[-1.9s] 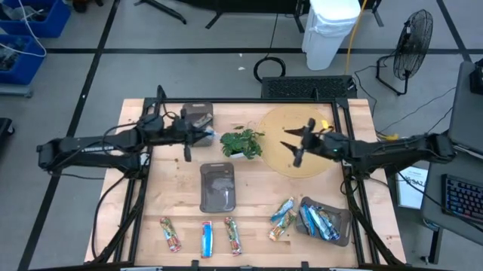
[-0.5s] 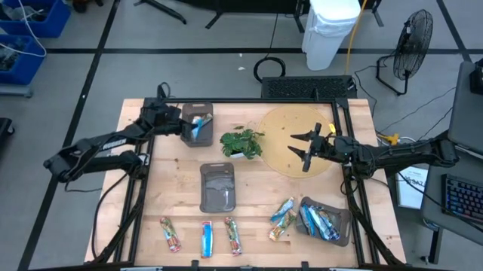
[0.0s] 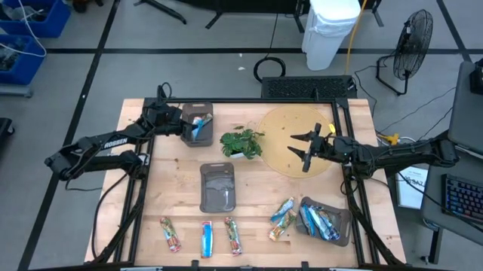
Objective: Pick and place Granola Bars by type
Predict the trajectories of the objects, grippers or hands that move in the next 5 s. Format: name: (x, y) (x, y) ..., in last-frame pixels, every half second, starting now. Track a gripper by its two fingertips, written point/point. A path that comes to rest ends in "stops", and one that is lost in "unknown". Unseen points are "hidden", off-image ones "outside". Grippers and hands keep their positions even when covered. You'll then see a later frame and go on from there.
robot's left gripper: (197, 126)/(198, 126) (195, 125)/(199, 127) (207, 126)/(206, 132) (208, 149)/(204, 156) (195, 145)/(194, 152) stops
robot's right gripper: (288, 145)/(291, 136) (288, 145)/(291, 136) (287, 149)/(289, 139) (287, 150)/(289, 141) (287, 150)/(289, 141) (287, 150)/(289, 141) (285, 161)/(286, 151) (278, 200)/(276, 189) (278, 215)/(277, 205) (277, 220)/(275, 210) (273, 213)/(273, 212)

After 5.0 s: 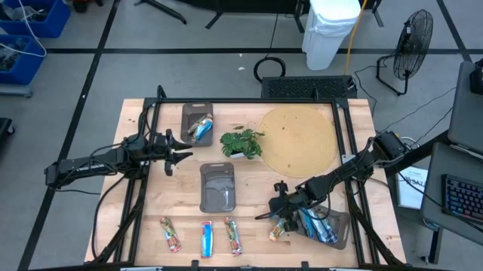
blue granola bar: (281, 209) (275, 205) (268, 196) (262, 184) (254, 164) (246, 144) (241, 133) (239, 130) stops
robot's left gripper: (192, 147)/(192, 153) (192, 147)/(192, 153) (192, 147)/(192, 153) (192, 147)/(192, 153) (192, 144)/(192, 151) (194, 133)/(195, 141) (205, 124)/(209, 137) (227, 124)/(230, 139) (236, 123)/(239, 138) (236, 126)/(239, 136) (237, 129)/(237, 131)
robot's right gripper: (273, 213)/(273, 212) (269, 207)/(269, 207) (261, 198)/(261, 198) (257, 185)/(257, 185) (249, 169)/(249, 169) (240, 141)/(240, 141) (236, 133)/(236, 133) (236, 126)/(236, 126) stops

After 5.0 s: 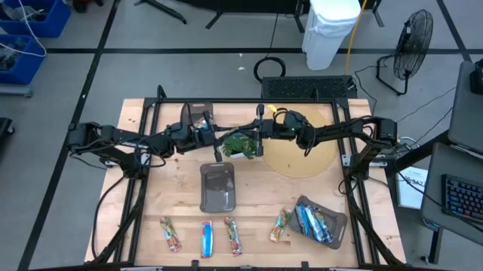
blue granola bar: (237, 130) (223, 127) (209, 124) (195, 120) (192, 122) (184, 119) (189, 129) stops
robot's left gripper: (237, 129)/(237, 131) (235, 128)/(235, 129) (214, 119)/(214, 120) (193, 116)/(194, 116) (191, 117)/(191, 118) (182, 113)/(182, 113) (189, 123)/(189, 124) (190, 125)/(192, 126) (193, 125)/(195, 127) (192, 117)/(199, 122) (194, 116)/(200, 123)
robot's right gripper: (235, 127)/(235, 127) (235, 129)/(237, 120) (249, 133)/(251, 120) (267, 139)/(269, 128) (286, 142)/(288, 131) (289, 145)/(290, 134) stops

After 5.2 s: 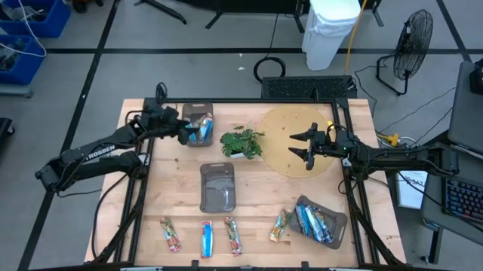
green and tan granola bar: (280, 225) (280, 225) (280, 225) (280, 225) (280, 226) hidden hidden (269, 191) stops
grey tray of blue granola bars: (318, 222) (318, 222) (318, 222) (319, 222) (323, 223) (326, 225) stops
robot's left gripper: (190, 123)/(197, 129) (208, 141)/(207, 151) (210, 152)/(208, 162) stops
robot's right gripper: (288, 146)/(290, 136) (288, 147)/(289, 137) (282, 179)/(280, 166) (272, 216)/(268, 203) (277, 227)/(274, 217) (273, 212)/(272, 204) (266, 193)/(266, 186) (260, 191)/(260, 184) (263, 194)/(263, 185) (266, 193)/(266, 182) (266, 190)/(266, 186)

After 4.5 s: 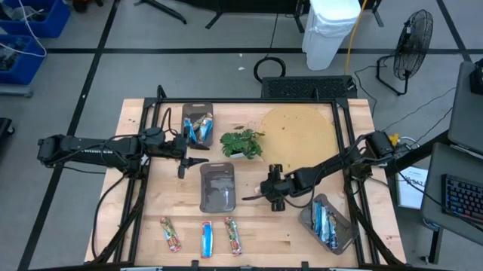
green and tan granola bar: (269, 190) (269, 190) (269, 189) (263, 184) (254, 175) (249, 162) (259, 149) (285, 131) (297, 127) (297, 136) (291, 139)
robot's left gripper: (210, 149)/(209, 159) (210, 149)/(209, 159) (210, 149)/(209, 159) (210, 149)/(209, 159) (210, 149)/(209, 159) (209, 140)/(210, 150) (209, 141)/(210, 151) (209, 139)/(210, 149) (208, 139)/(210, 149) (209, 135)/(210, 146) (227, 129)/(229, 139)
robot's right gripper: (266, 193)/(266, 182) (266, 190)/(266, 186) (266, 188)/(266, 187) (259, 182)/(259, 182) (252, 175)/(251, 175) (244, 162)/(244, 162) (255, 149)/(255, 149) (284, 133)/(284, 133) (298, 125)/(298, 125) (294, 136)/(294, 135) (284, 136)/(284, 136)

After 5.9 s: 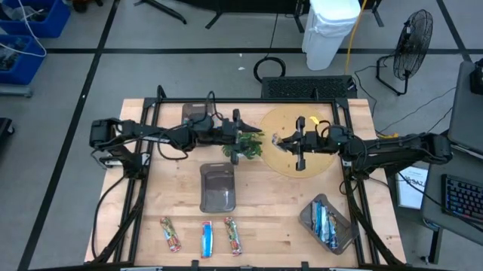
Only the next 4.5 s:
robot's left gripper: (261, 131)/(261, 142) (272, 132)/(272, 144) (273, 131)/(272, 144) (273, 131)/(273, 143) (275, 133)/(274, 145) (275, 132)/(275, 145) (275, 132)/(274, 145) (284, 138)/(283, 147) stops

